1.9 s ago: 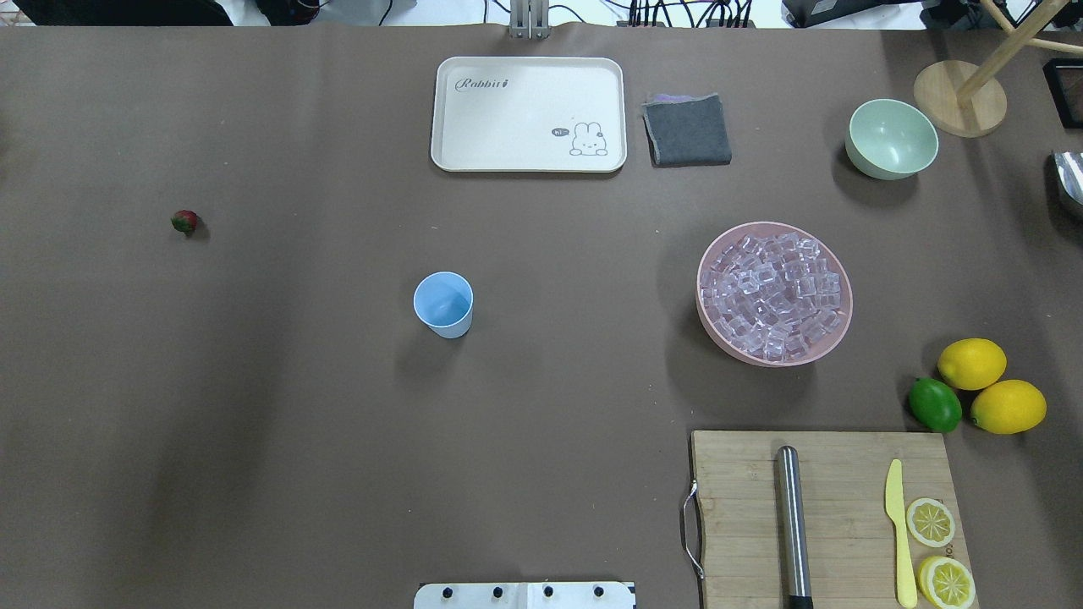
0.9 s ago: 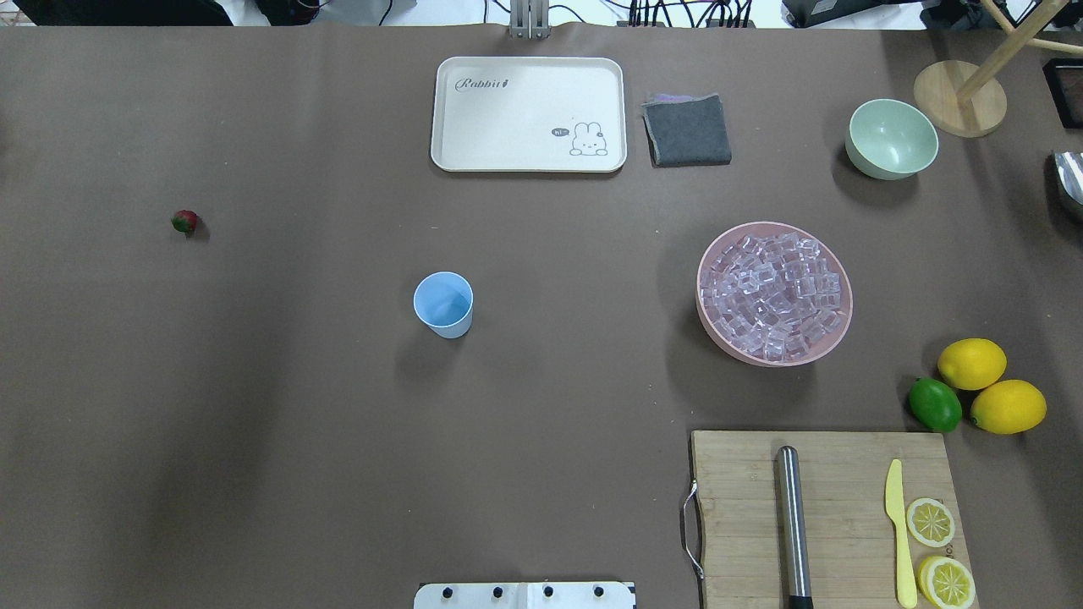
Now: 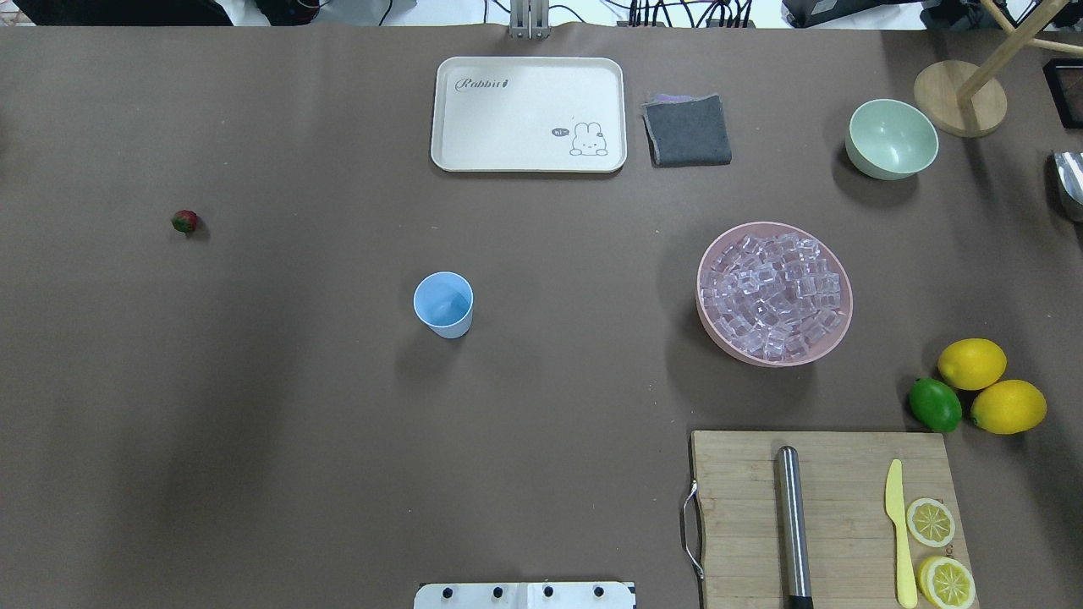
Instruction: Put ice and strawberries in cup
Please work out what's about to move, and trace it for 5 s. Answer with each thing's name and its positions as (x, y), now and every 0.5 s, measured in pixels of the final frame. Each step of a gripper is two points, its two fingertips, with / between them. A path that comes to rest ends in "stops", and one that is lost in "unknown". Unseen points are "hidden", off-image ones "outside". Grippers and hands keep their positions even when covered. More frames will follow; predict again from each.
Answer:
clear ice cube: (778, 333) (778, 333) (778, 333) (778, 333) (778, 333) hidden hidden hidden hidden (713, 290) (568, 281)
robot's right gripper: outside (1053, 242)/outside (866, 242)/(937, 257) (774, 278)/(843, 289) (744, 321)/(811, 326) (741, 336)/(804, 336) (746, 336)/(805, 333) (758, 338)/(791, 336) (765, 315)/(786, 314) (693, 270)/(715, 273) (542, 245)/(564, 252)

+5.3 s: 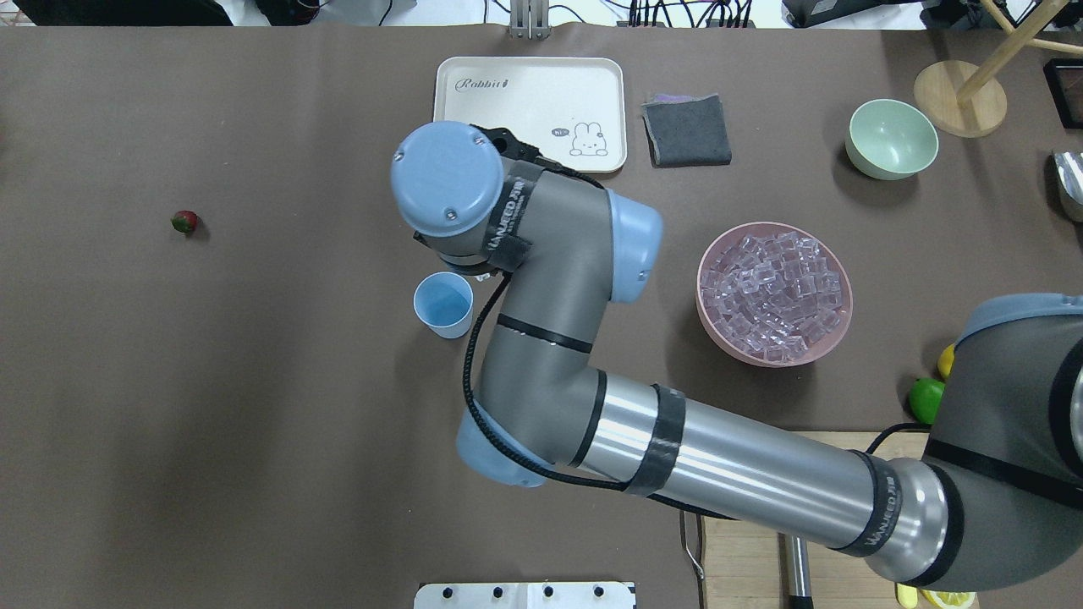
clear ice cube: (482, 276) hidden hidden (443, 311) stops
robot's right gripper: (475, 259)/(496, 266) (438, 291)/(461, 299) (424, 267)/(486, 288) (527, 244)/(596, 258) (635, 237)/(702, 245) (721, 260)/(782, 262) (742, 272)/(796, 272) (738, 279)/(784, 279) (747, 273)/(770, 272) stops

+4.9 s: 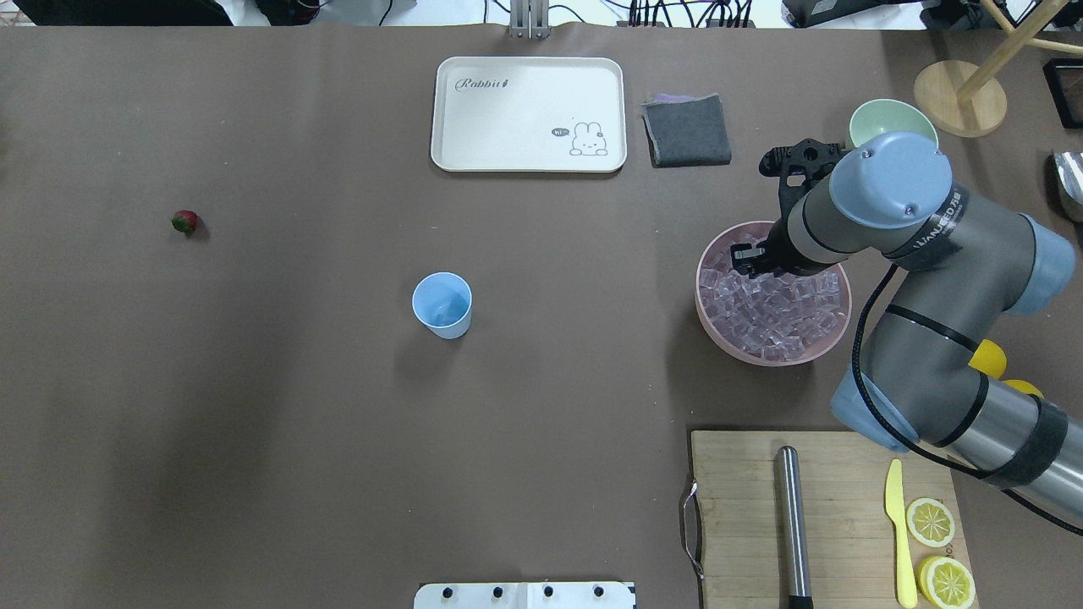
clear ice cube: (763, 272) (742, 256) (663, 252) hidden hidden hidden (443, 308) stops
robot's right gripper: (752, 270)/(772, 268) (741, 247)/(762, 247) (640, 248)/(662, 253) (500, 277)/(521, 284) (434, 301)/(454, 309) (420, 285)/(453, 299) (441, 243)/(503, 267) (547, 246)/(612, 260) (653, 244)/(719, 245) (712, 255)/(773, 240) (713, 277)/(767, 261)

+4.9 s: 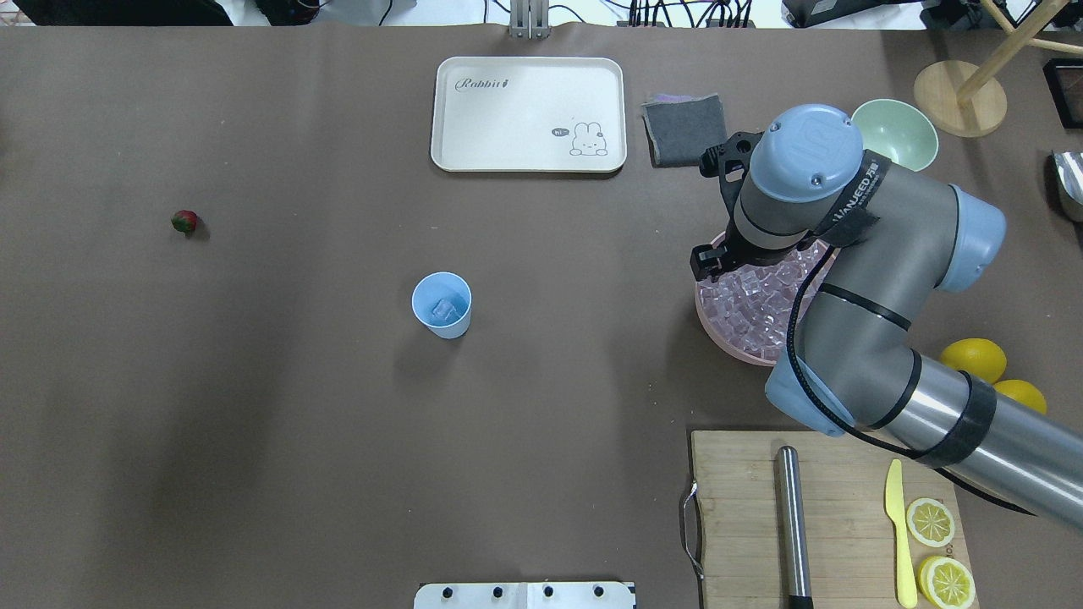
clear ice cube: (746, 283) (746, 283) (746, 283) (746, 283) (746, 281) (735, 274) (634, 275) (533, 275) hidden hidden hidden
robot's right gripper: (714, 273)/(769, 256) (720, 283)/(766, 267) (728, 284)/(773, 268) (732, 286)/(770, 272) (744, 283)/(758, 277) (738, 267)/(753, 263) (645, 257)/(661, 259) (513, 250)/(528, 255) (452, 274)/(467, 279) (444, 286)/(459, 291) (434, 279)/(451, 285)

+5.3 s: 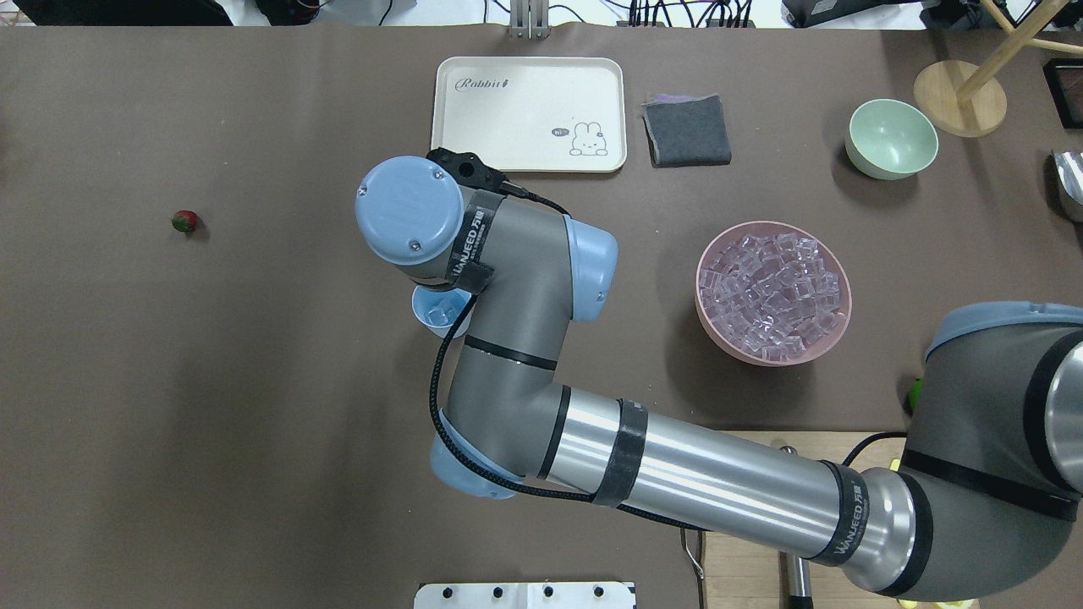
red strawberry: (184, 222) (184, 222) (184, 222) (184, 222) (184, 222) (196, 217) (210, 213) (321, 242) (422, 278) (459, 299) (450, 308)
robot's left gripper: outside (35, 180)/(80, 203) (113, 174)/(160, 198) (150, 184)/(199, 207) (162, 197)/(207, 219) (180, 211)/(206, 224) (212, 202)/(229, 209) (325, 239)/(342, 239) (428, 266)/(446, 263) (426, 273)/(467, 266) (349, 251)/(397, 244)
robot's right gripper: (434, 267)/(473, 282) (494, 235)/(555, 261) (650, 216)/(718, 228) (786, 199)/(859, 194) (823, 203)/(892, 196) (828, 201)/(896, 195) (829, 200)/(898, 193) (831, 201)/(900, 194) (835, 204)/(904, 197) (887, 203)/(956, 194) (1026, 221)/outside

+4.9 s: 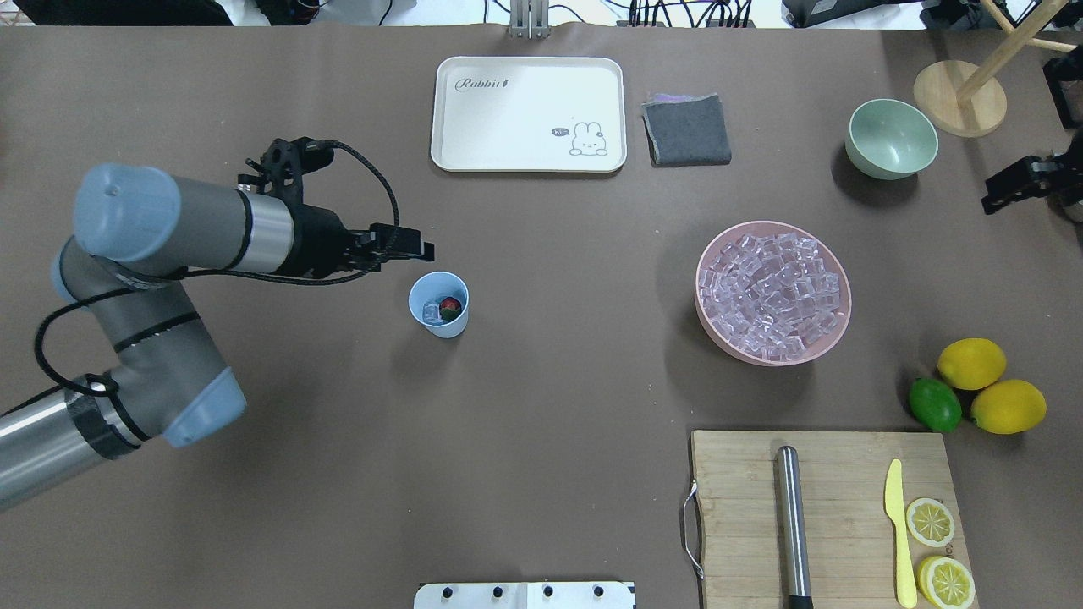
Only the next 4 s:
robot's left gripper: (379, 261)/(428, 253) (211, 208)/(258, 211) (13, 161)/(63, 182) outside outside outside outside stops
robot's right gripper: (990, 210)/(1061, 201) outside outside outside outside stops

